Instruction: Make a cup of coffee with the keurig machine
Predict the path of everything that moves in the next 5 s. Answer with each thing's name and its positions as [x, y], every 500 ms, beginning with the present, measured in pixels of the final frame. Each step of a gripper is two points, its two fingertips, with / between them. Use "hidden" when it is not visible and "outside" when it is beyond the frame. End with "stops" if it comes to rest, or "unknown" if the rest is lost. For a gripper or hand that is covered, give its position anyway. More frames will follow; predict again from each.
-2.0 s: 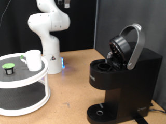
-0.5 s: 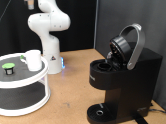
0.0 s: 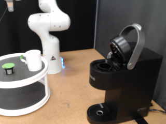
gripper: [25, 9]/[23, 6] [8, 11]/[7, 8] [8, 14]/[5, 11] [7, 27]/[2, 25] [8, 30]/[0, 29] [11, 38]/[1, 36] [12, 46]/[1, 43] [13, 55]/[2, 51] [15, 61]/[4, 58] [16, 67]/[5, 63] [16, 69]/[6, 65]

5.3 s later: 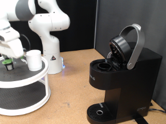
coffee pod with green top: [8, 65] [8, 57] [14, 50] [24, 43] [36, 37] [47, 35] [57, 30] [65, 31] [75, 33] [87, 35] [94, 40]
gripper: [14, 68]/[8, 65] [14, 60]/[8, 59] [12, 53]/[7, 51] [22, 44]/[17, 44] [27, 40]/[23, 41] [43, 30]/[41, 32] [50, 30]/[47, 32] [63, 25]/[60, 25] [69, 28]/[66, 27] [87, 26]/[83, 25] [98, 32]/[93, 30]

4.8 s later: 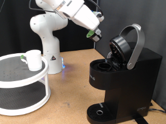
coffee pod with green top: [94, 36] [95, 45] [97, 54] [101, 60] [102, 63] [103, 64] [104, 66] [105, 67] stops
gripper: [96, 30]/[91, 28] [98, 34]/[93, 32] [100, 46]/[95, 43] [102, 54]/[97, 51] [106, 59]/[101, 55] [108, 62]/[102, 58] [109, 64]/[103, 59] [112, 66]/[102, 59] [112, 63]/[102, 56] [107, 57]/[98, 52] [102, 55]/[93, 50]

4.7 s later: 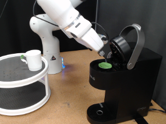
gripper: [102, 55]/[94, 50] [101, 53]/[92, 48] [99, 44]/[90, 41] [103, 25]/[94, 24] [105, 9]/[96, 10] [116, 6]/[105, 6] [131, 8]/[119, 7] [145, 9]/[132, 9] [152, 15]/[141, 14] [146, 19]/[146, 19] [143, 24]/[143, 24]

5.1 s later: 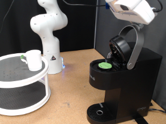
black Keurig lid with silver handle: [126, 47] [123, 47] [118, 49] [115, 52] [113, 55] [112, 57] [112, 59] [111, 61] stops
gripper: [142, 25]/[142, 25] [138, 26]/[138, 26] [129, 24]/[129, 24] [118, 29]/[118, 29] [109, 35]/[109, 35] [103, 37]/[103, 37] [98, 42]/[98, 42] [97, 47]/[97, 47] [96, 53]/[96, 53] [95, 55]/[95, 55] [99, 46]/[99, 46]

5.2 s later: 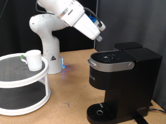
gripper: [98, 40]/[98, 40] [100, 37]/[100, 37] [88, 30]/[88, 30] [82, 26]/[82, 26] [70, 17]/[70, 17] [63, 18]/[63, 18] [48, 16]/[48, 16] [43, 17]/[43, 17] [25, 21]/[25, 21] [22, 23]/[22, 23] [21, 33]/[21, 33]

